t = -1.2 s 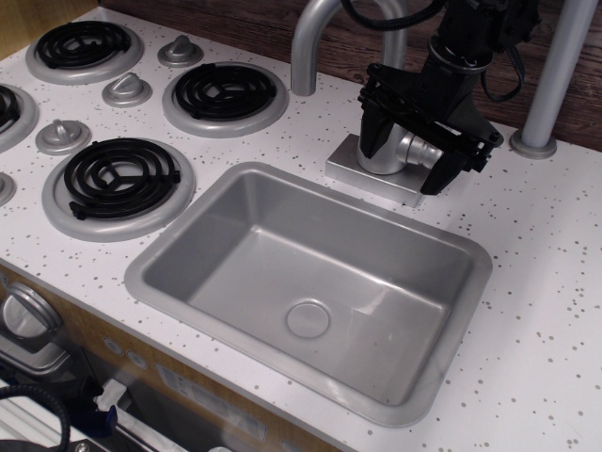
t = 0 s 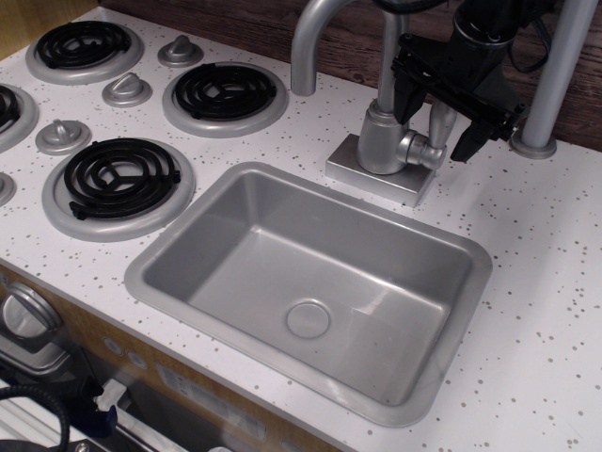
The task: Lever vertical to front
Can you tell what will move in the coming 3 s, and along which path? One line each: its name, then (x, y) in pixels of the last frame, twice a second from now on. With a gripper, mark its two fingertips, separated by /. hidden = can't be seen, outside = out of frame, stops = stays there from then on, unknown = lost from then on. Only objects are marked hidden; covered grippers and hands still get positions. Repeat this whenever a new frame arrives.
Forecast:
silver faucet lever: (436, 132) (436, 132) (436, 132) (434, 137) (429, 149) (424, 163) (419, 176)
black robot gripper: (401, 122)/(458, 160) (412, 111)/(467, 149) (420, 110)/(458, 135) (418, 121)/(446, 139) (400, 143)/(436, 166) (379, 167)/(426, 195) (359, 191)/(417, 224)

